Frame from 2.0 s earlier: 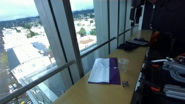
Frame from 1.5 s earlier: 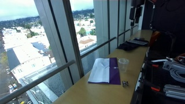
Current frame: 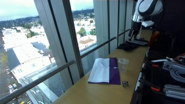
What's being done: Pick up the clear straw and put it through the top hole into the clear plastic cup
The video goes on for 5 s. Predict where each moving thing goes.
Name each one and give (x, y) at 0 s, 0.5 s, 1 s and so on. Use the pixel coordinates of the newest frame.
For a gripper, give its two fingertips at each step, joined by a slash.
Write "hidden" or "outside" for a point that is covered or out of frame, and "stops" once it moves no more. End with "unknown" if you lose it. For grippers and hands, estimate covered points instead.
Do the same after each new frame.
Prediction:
clear straw: (124, 60) (124, 60) (124, 60) (124, 60) (124, 60) (124, 60) (124, 60) (124, 60) (124, 60) (125, 57) (125, 49)
gripper: (134, 38)/(130, 40) (134, 45)/(130, 48) (131, 49)/(127, 51) (129, 52)/(124, 55) (128, 55)/(123, 58) (126, 57)/(122, 60) (124, 58)/(121, 61) (122, 59)/(121, 60) (122, 59)/(121, 60) (121, 58)/(121, 59) (122, 50)/(121, 50)

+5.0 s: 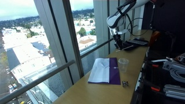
clear straw: (125, 49) (129, 48) (136, 47) (140, 47) (135, 53) (134, 55) (134, 56) (134, 56) stops
gripper: (122, 50)/(121, 50) (126, 51)/(126, 51) (134, 50)/(133, 50) (137, 50)/(137, 50) (132, 55)/(132, 55) (129, 58)/(129, 59) (130, 59)/(130, 59) stops

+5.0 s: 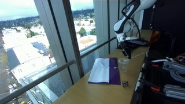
clear straw: (133, 57) (132, 58) (130, 58) (129, 57) (129, 56) (131, 54) (132, 54) (130, 56) stops
gripper: (131, 59)/(130, 59) (130, 59)/(129, 59) (129, 60)/(128, 60) (126, 59)/(126, 59) (127, 58)/(126, 58) (129, 57)/(129, 57) (130, 56)/(130, 56) (130, 58)/(129, 58) stops

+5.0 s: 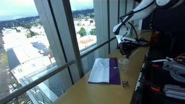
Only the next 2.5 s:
clear straw: (130, 56) (125, 62) (123, 62) stops
gripper: (129, 59)/(128, 59) (129, 59)/(126, 58) (129, 57)/(122, 55) (125, 52)/(118, 50) (124, 49)/(117, 47) (124, 50)/(117, 48)

